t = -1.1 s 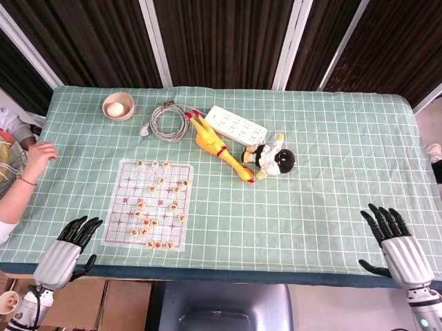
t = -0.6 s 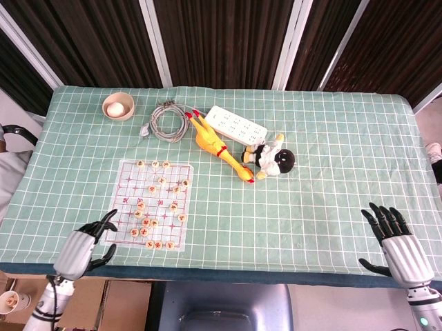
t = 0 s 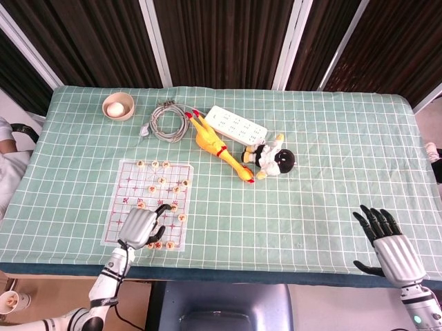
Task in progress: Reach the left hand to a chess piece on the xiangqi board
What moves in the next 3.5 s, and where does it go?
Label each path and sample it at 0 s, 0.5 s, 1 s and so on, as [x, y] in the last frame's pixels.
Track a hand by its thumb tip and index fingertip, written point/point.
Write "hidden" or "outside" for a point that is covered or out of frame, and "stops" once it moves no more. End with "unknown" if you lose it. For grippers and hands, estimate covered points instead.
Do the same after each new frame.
round wooden xiangqi piece with red character: [182, 217] [182, 217] [182, 217] [182, 218] [181, 215] [181, 209] stops
left robot hand: [164, 227]/[171, 208] [174, 223]/[180, 208] [178, 224]/[183, 210] [180, 224]/[184, 213] [181, 221]/[184, 211] [181, 214]/[184, 205] [183, 213]/[187, 200] [184, 216]/[191, 194]

